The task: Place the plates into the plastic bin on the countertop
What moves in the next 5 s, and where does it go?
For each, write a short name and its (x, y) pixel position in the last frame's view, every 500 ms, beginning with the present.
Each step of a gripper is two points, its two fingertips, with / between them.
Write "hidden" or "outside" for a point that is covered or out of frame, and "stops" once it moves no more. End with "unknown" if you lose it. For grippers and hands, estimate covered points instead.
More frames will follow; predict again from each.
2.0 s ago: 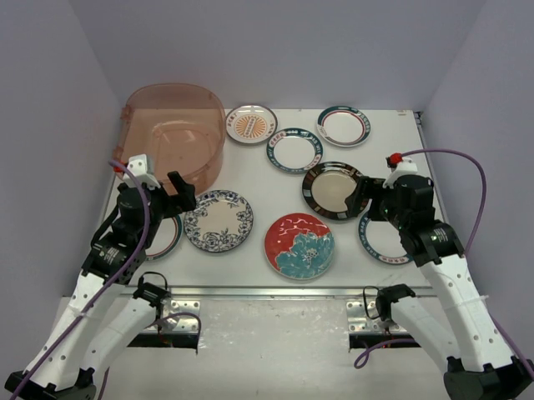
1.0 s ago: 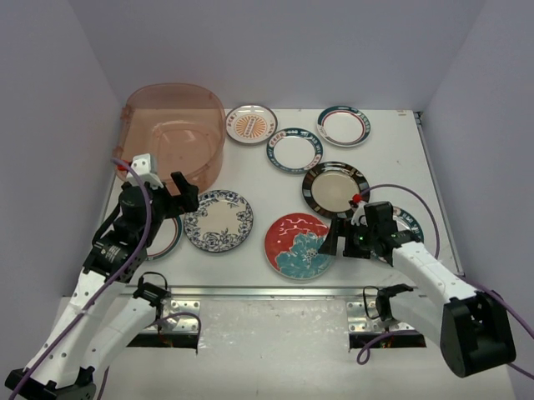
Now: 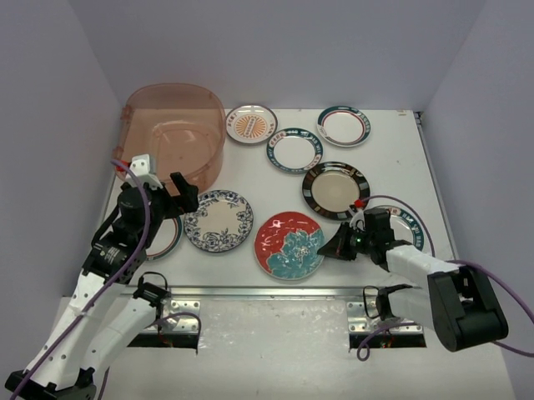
red plate with teal flower: (290, 246) (289, 233) (280, 216) (260, 195) (193, 137) (174, 132) (182, 139) (188, 144) stops
blue floral plate: (219, 221) (219, 221) (219, 221) (219, 221) (219, 221) (219, 221) (219, 221) (219, 221) (219, 221) (235, 220) (247, 208)
robot's left gripper: (165, 192)/(196, 188) (205, 198)/(229, 197) (241, 212)/(254, 210) (244, 194)/(245, 194) (146, 126)/(146, 126) (157, 139)/(157, 139) (157, 137)/(175, 120) (142, 132)/(164, 114) (122, 141)/(150, 125) (161, 173)/(186, 162) (211, 186)/(233, 184)
robot's right gripper: (319, 252)/(319, 252) (317, 238)/(317, 238) (311, 221)/(311, 221) (309, 207)/(315, 214) (317, 211)/(334, 216) (316, 217)/(333, 221) (308, 224)/(325, 229) (254, 224)/(272, 227) (246, 222)/(250, 224) (262, 226)/(262, 226) (280, 209)/(280, 209)

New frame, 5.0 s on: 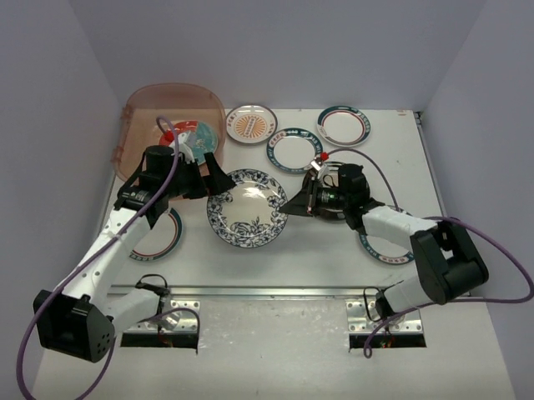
blue floral plate: (247, 208) (251, 208) (206, 149) (177, 122) (184, 141) stops
robot's left gripper: (210, 185)/(233, 183) (232, 184)/(232, 184) (160, 132)/(160, 132) (148, 120)/(148, 120) (152, 144)/(164, 128) (153, 139)/(170, 119) (159, 102)/(185, 87) (171, 191)/(198, 185) (173, 190)/(200, 186) (178, 190)/(205, 187) (183, 190)/(209, 189)
robot's right gripper: (281, 209)/(281, 209) (284, 206)/(285, 207) (309, 198)/(314, 203) (311, 208)/(317, 210) (312, 211)/(320, 214) (321, 201)/(338, 209) (332, 195)/(353, 209) (336, 200)/(355, 217) (336, 188)/(354, 204) (357, 178)/(381, 184) (356, 174)/(363, 177)

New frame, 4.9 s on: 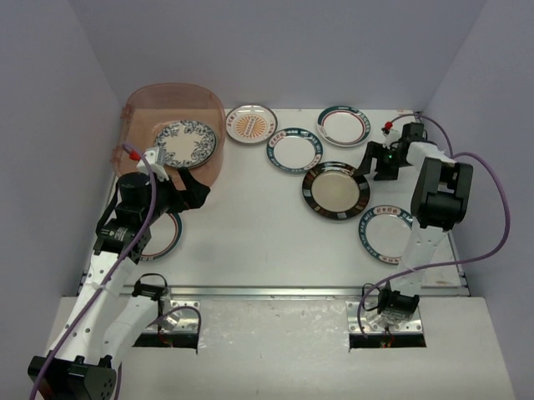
black-rimmed beige plate: (335, 190) (331, 192) (320, 192) (298, 191) (266, 181) (259, 181) (252, 180) (235, 169) (176, 122) (174, 130) (182, 140)
robot's left gripper: (182, 191)/(208, 189) (184, 190)/(210, 189) (186, 191)/(212, 190) (215, 198)/(235, 194) (229, 197)/(246, 193) (242, 193)/(243, 193) (240, 191)/(241, 190) (220, 174)/(222, 173) (149, 120)/(150, 118) (158, 131)/(159, 130) (157, 147)/(172, 128)
robot's right gripper: (357, 174)/(373, 179) (355, 180)/(355, 181) (349, 183)/(349, 183) (327, 176)/(327, 176) (293, 169)/(293, 169) (285, 177)/(285, 178) (292, 165)/(289, 177) (294, 150)/(306, 155) (322, 180)/(347, 181) (322, 201)/(346, 199) (324, 205)/(348, 201)

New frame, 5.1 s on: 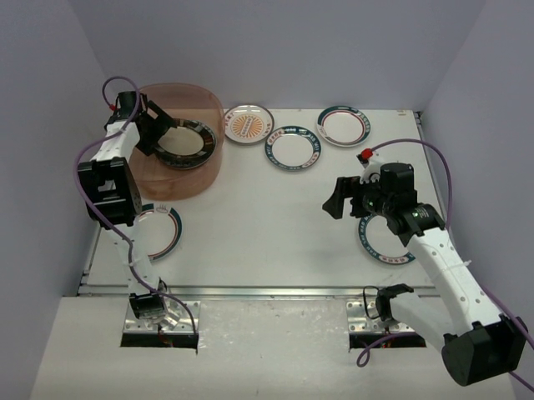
white plate with lettered teal rim: (293, 148) (293, 148) (293, 148) (293, 148) (295, 156) (274, 198) (233, 188) (185, 135) (170, 124) (181, 135) (184, 140)
robot's left gripper: (159, 146)/(176, 127) (157, 159)/(176, 142) (157, 148)/(180, 132) (161, 155)/(187, 154) (181, 187)/(204, 184) (217, 199)/(236, 196) (233, 196)/(234, 196) (174, 132)/(174, 132) (142, 121)/(142, 121) (159, 134)/(159, 134) (156, 150)/(166, 136)
robot's right gripper: (325, 206)/(349, 202) (325, 206)/(350, 203) (312, 198)/(333, 204) (310, 151)/(324, 165) (316, 163)/(316, 163) (300, 195)/(300, 195) (283, 205)/(283, 205) (307, 184)/(320, 187) (309, 196)/(322, 198) stops

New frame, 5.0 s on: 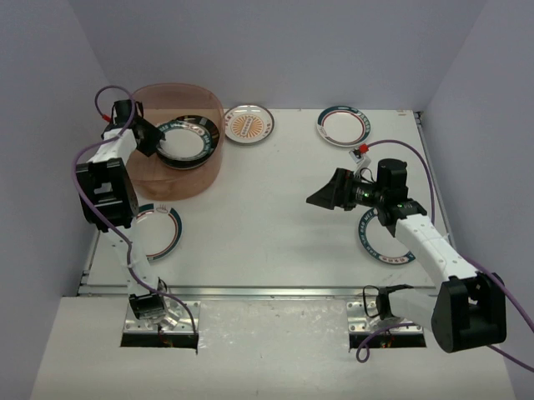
white plate with green and red rim: (344, 126) (344, 126) (344, 126) (344, 126) (338, 139) (293, 162) (253, 191) (253, 190) (196, 130) (185, 131) (185, 139)
robot's left gripper: (157, 147)/(164, 138) (149, 140)/(166, 121) (153, 135)/(176, 117) (165, 187)/(191, 179) (166, 189)/(192, 181) (193, 181)/(215, 174) (220, 171)/(226, 170) (226, 171)/(226, 171) (164, 126)/(164, 126) (150, 124)/(150, 124) (151, 144)/(163, 122)
robot's right gripper: (308, 199)/(321, 200) (309, 197)/(326, 202) (333, 153)/(348, 170) (359, 133)/(364, 150) (356, 143)/(356, 143) (318, 165)/(318, 165) (282, 191)/(282, 191) (280, 184)/(281, 185) (298, 178)/(310, 186) (306, 193)/(318, 199) (298, 205)/(308, 210)

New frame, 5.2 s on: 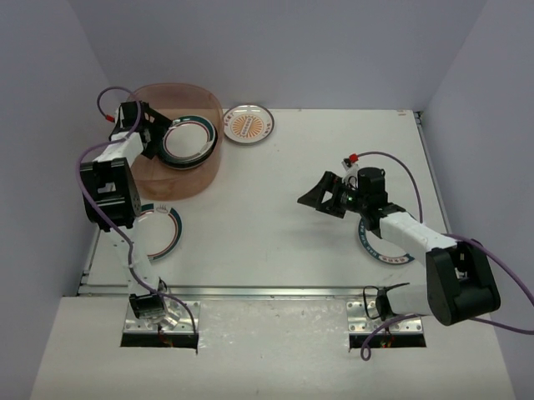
orange sunburst plate: (248, 124) (248, 124) (248, 124) (253, 132) (268, 160) (266, 190) (255, 181) (165, 114) (179, 127) (184, 134) (189, 138)
robot's left gripper: (157, 147)/(170, 125) (141, 126)/(157, 102) (147, 163)/(172, 152) (152, 182)/(178, 174) (175, 180)/(198, 175) (220, 179)/(238, 177) (233, 175)/(234, 175) (146, 118)/(147, 118) (159, 142)/(173, 125) (166, 139)/(185, 121) (146, 126)/(168, 107)
robot's right gripper: (299, 200)/(315, 207) (293, 184)/(310, 193) (266, 129)/(278, 142) (266, 129)/(267, 131) (302, 159)/(302, 159) (297, 181)/(297, 181) (287, 177)/(299, 178) (320, 186)/(342, 191) (317, 195)/(338, 198) (321, 198)/(344, 201) (326, 195)/(351, 198)

